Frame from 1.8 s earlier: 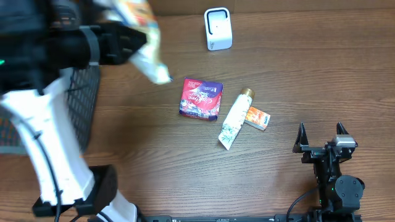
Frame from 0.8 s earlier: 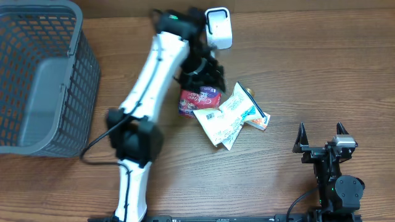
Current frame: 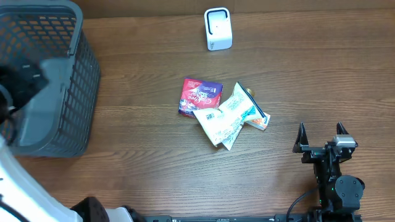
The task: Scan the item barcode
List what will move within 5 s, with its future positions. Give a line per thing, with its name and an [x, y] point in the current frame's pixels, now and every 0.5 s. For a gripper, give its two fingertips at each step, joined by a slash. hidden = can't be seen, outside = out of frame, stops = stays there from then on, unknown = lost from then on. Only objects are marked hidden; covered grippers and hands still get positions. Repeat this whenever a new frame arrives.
robot's left gripper: [4, 104]/[39, 73] outside/[15, 79] outside/[22, 78] [1, 114]/[23, 79] [1, 114]/[23, 79] [1, 114]/[23, 79] [1, 114]/[23, 79] [1, 114]/[23, 79] [19, 99]/[38, 66] [69, 63]/[94, 48] [142, 80]/[178, 73]
robot's right gripper: [302, 124]/[337, 124] [302, 124]/[337, 124] [287, 128]/[321, 117] [277, 149]/[309, 119] [271, 124]/[281, 90] [251, 99]/[269, 103] [245, 97]/[265, 103] [253, 95]/[275, 107] [254, 94]/[275, 107] [256, 93]/[279, 106] [254, 98]/[275, 115]

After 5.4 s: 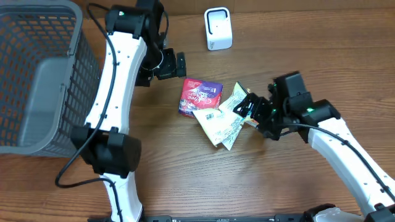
pale yellow snack bag: [229, 115] [227, 114] [227, 114] [230, 113] [233, 97] [265, 79] [311, 86] [299, 92] [280, 89] stops
robot's left gripper: [151, 85]/[183, 78] [146, 85]/[178, 79] [146, 85]/[178, 79] [146, 85]/[178, 79] [146, 84]/[178, 79] [146, 84]/[178, 79] [146, 85]/[178, 79] [146, 85]/[178, 79] [146, 85]/[178, 79] [199, 75]/[200, 75] [240, 104]/[240, 104]
robot's right gripper: [236, 110]/[258, 126] [224, 114]/[246, 130] [211, 130]/[239, 124] [205, 137]/[229, 121] [225, 112]/[225, 112] [268, 70]/[269, 70] [326, 85]/[327, 85] [274, 79]/[290, 84] [295, 55]/[323, 72] [276, 92]/[280, 95] [266, 104]/[269, 105]

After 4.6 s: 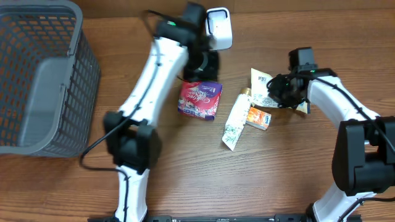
pale yellow snack bag: [280, 91] [280, 91] [280, 91] [281, 91] [282, 91] [281, 92] [280, 93] [265, 93] [250, 94] [252, 95] [256, 97]
pink and purple Carefree pack: [200, 99] [199, 99] [177, 97] [175, 97] [173, 97] stops
white tube with gold cap: [238, 119] [238, 120] [233, 118] [231, 117] [228, 118] [225, 120] [222, 123] stops
robot's left gripper: [216, 81]/[217, 81] [238, 107]/[238, 107] [195, 103]/[195, 103] [181, 87]/[210, 80] [180, 89]/[209, 81] [222, 72]/[222, 72] [267, 75]/[267, 75] [243, 93]/[243, 93] [229, 67]/[229, 67] [241, 86]/[241, 86] [213, 84]/[213, 84]
robot's right gripper: [269, 96]/[273, 99] [271, 102]/[273, 104] [267, 90]/[272, 93] [247, 102]/[248, 102] [227, 116]/[227, 116] [270, 82]/[270, 82] [318, 82]/[318, 82] [288, 95]/[288, 95] [285, 79]/[285, 79] [265, 97]/[265, 97] [289, 111]/[289, 111]

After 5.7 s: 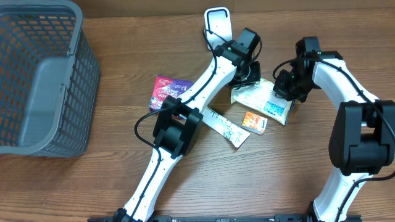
pale yellow snack bag: [263, 100] [262, 103] [257, 102] [246, 99] [239, 96] [234, 93] [236, 93] [234, 92] [231, 89] [261, 89] [299, 100]
small orange tissue pack: [254, 123] [256, 128] [256, 128] [256, 128] stops
robot's left gripper: [252, 81]/[252, 81] [219, 65]/[219, 65] [257, 107]/[257, 107] [217, 94]/[217, 94] [217, 71]/[217, 71] [198, 83]/[198, 83] [162, 56]/[190, 47] [137, 74]/[164, 57] stops
robot's right gripper: [278, 96]/[278, 96] [292, 92]/[292, 92] [279, 102]/[279, 102] [287, 101]/[287, 101] [249, 81]/[250, 81] [272, 99]/[272, 99] [259, 76]/[286, 86] [246, 87]/[268, 97] [252, 98]/[252, 98] [298, 73]/[298, 73] [314, 72]/[314, 72]

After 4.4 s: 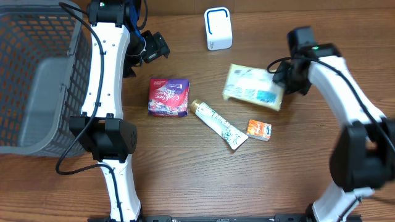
pale yellow snack bag: [254, 87] [291, 98] [299, 105] [294, 106] [292, 106] [284, 105] [270, 104] [269, 102] [271, 104] [264, 75] [240, 29]
small orange tissue pack: [259, 130] [259, 130] [259, 130] [259, 130] [259, 130] [254, 128] [246, 125] [246, 125] [245, 123] [240, 120] [237, 119]
robot's right gripper: [285, 85]/[285, 85] [317, 73]/[317, 73] [270, 75]/[281, 80] [282, 90]/[310, 89] [282, 108]/[307, 99] [292, 108]/[293, 108] [268, 103]/[269, 103] [271, 90]/[286, 96] [273, 109]/[275, 110] [261, 78]/[261, 78] [245, 19]/[245, 19]

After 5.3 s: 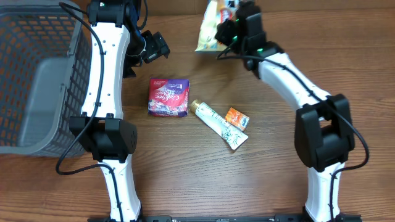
pale yellow snack bag: [217, 22] [219, 22] [221, 22] [271, 13] [358, 62] hidden hidden hidden hidden hidden hidden
white tube with gold cap: [220, 125] [220, 125] [220, 125] [220, 125] [220, 125] [220, 125] [220, 125] [220, 125] [220, 125] [220, 116] [220, 110]
robot's right gripper: [220, 28]/[220, 28] [223, 21]/[223, 21] [222, 27]/[222, 27] [251, 16]/[251, 16] outside outside outside [237, 80]/[253, 78] [211, 128]/[222, 117] [218, 124]/[221, 121] [223, 100]/[224, 99]

